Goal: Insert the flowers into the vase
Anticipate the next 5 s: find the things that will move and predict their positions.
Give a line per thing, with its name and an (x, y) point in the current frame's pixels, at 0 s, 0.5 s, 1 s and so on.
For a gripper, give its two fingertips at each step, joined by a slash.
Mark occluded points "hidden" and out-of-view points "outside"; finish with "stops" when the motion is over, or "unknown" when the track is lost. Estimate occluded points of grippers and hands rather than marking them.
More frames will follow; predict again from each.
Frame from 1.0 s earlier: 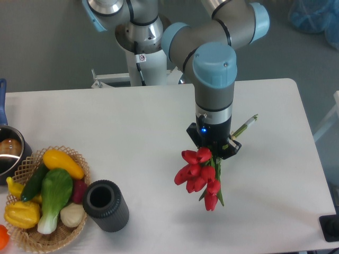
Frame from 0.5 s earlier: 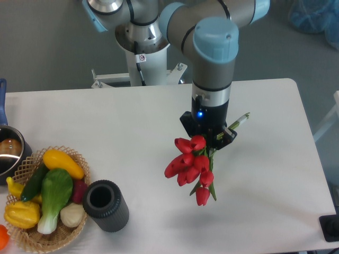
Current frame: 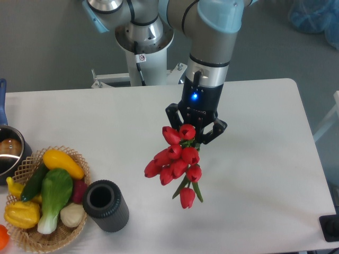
bouquet of red tulips: (178, 160) (150, 158) (123, 146) (102, 130) (96, 121) (98, 141) (98, 155) (97, 167) (97, 179) (96, 191) (87, 194)
gripper: (189, 150)/(189, 150) (160, 157)/(160, 157) (133, 149)/(133, 149) (117, 142)/(117, 142) (102, 130)/(102, 130) (102, 150)/(102, 150) (102, 161)/(101, 160) (96, 169)/(96, 168) (102, 182)/(101, 181) (104, 193)/(103, 191) (92, 193)/(91, 191)

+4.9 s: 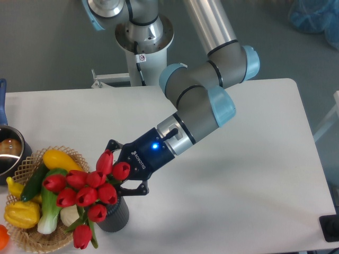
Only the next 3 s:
bouquet of red tulips: (88, 194) (79, 197) (79, 202) (88, 201) stops
gripper: (93, 193)/(92, 191) (87, 196)/(86, 193) (99, 206)/(82, 176) (107, 204)/(87, 172) (126, 199)/(104, 168) (166, 192)/(140, 168) (230, 184)/(200, 168)

